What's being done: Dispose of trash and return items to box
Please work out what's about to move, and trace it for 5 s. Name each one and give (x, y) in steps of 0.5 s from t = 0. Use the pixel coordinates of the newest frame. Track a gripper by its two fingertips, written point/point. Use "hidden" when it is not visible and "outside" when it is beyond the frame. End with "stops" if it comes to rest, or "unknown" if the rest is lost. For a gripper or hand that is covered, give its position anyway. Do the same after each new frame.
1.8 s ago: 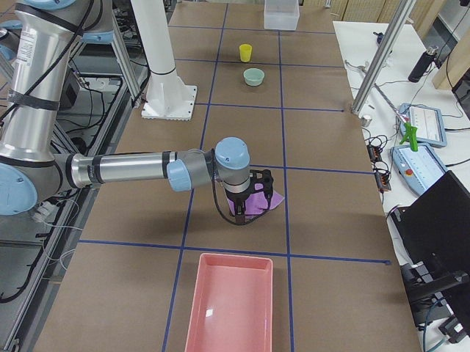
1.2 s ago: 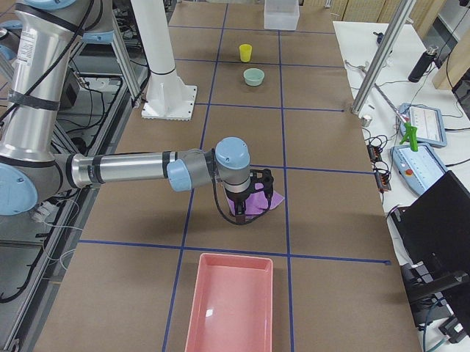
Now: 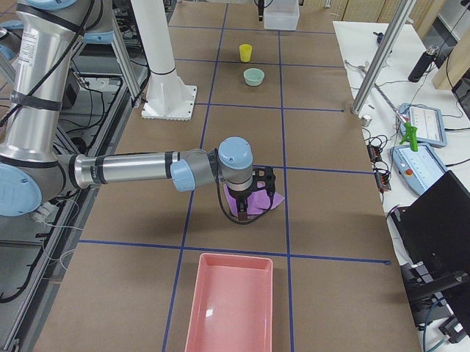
yellow cup: (245, 53) (245, 53) (245, 53) (245, 53) (255, 37) (265, 22) (269, 14) (274, 6) (277, 3) (277, 9) (277, 13)
robot's left gripper: (260, 17)/(260, 23) (249, 36)/(249, 43) (247, 42)/(247, 49) (247, 46)/(247, 51) (246, 44)/(246, 44) (265, 17)/(265, 17) outside outside outside (276, 8)/(276, 8) (276, 12)/(276, 12)
robot's right gripper: (242, 193)/(244, 216) (247, 194)/(249, 218) (247, 197)/(249, 221) (248, 197)/(250, 220) (252, 193)/(255, 215) (256, 186)/(259, 206) (258, 177)/(258, 196) (256, 182)/(257, 195) (259, 179)/(259, 179) (263, 165)/(263, 165) (261, 169)/(260, 172)

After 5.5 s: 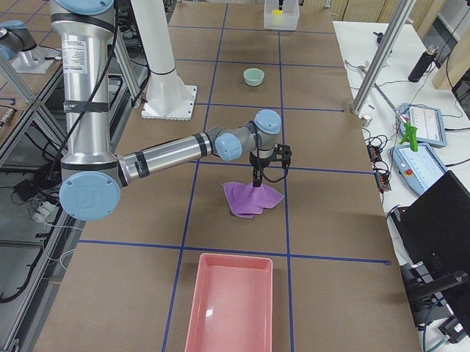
mint green bowl: (253, 76) (253, 76) (253, 76) (253, 76) (254, 77) (254, 77) (261, 68) (273, 43) (286, 8) (287, 2) (286, 1)
purple cloth: (252, 199) (253, 197) (255, 194) (256, 198) (260, 215) (264, 232) (255, 261) (242, 288) (234, 301) stops
robot's left gripper: (279, 11)/(279, 13) outside/(285, 2) (274, 18)/(277, 23) (258, 46)/(262, 52) (250, 63)/(253, 71) (249, 71)/(251, 77) (253, 72)/(253, 72) (274, 36)/(274, 36) (287, 4)/(287, 4) outside outside
robot's right gripper: (256, 172)/(256, 186) (254, 179)/(254, 197) (252, 182)/(252, 192) (260, 179)/(260, 179) (271, 186)/(271, 186) (274, 209)/(274, 209) (264, 248)/(264, 248) (241, 285)/(241, 286) (240, 274)/(243, 289) (261, 210)/(266, 237) (263, 196)/(266, 220)

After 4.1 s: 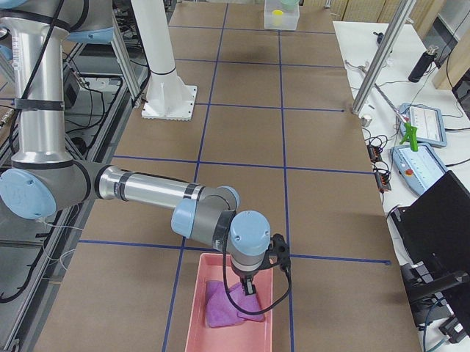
mint green bowl: (289, 2) (287, 1) (285, 1) (283, 1) (281, 5) (278, 9) stops
robot's left gripper: (287, 1)/(287, 1) outside outside outside (275, 1)/(276, 2) (275, 2)/(276, 4) outside (272, 1)/(273, 5) (267, 4)/(266, 9) (266, 1)/(264, 7) (265, 0)/(262, 7)
robot's right gripper: (244, 263)/(248, 282) (263, 204)/(267, 229) (263, 196)/(265, 220) (263, 190)/(265, 214) (263, 186)/(264, 209) (263, 185)/(265, 209) (263, 179)/(265, 202) (262, 177)/(264, 200) (259, 177)/(261, 200) stops

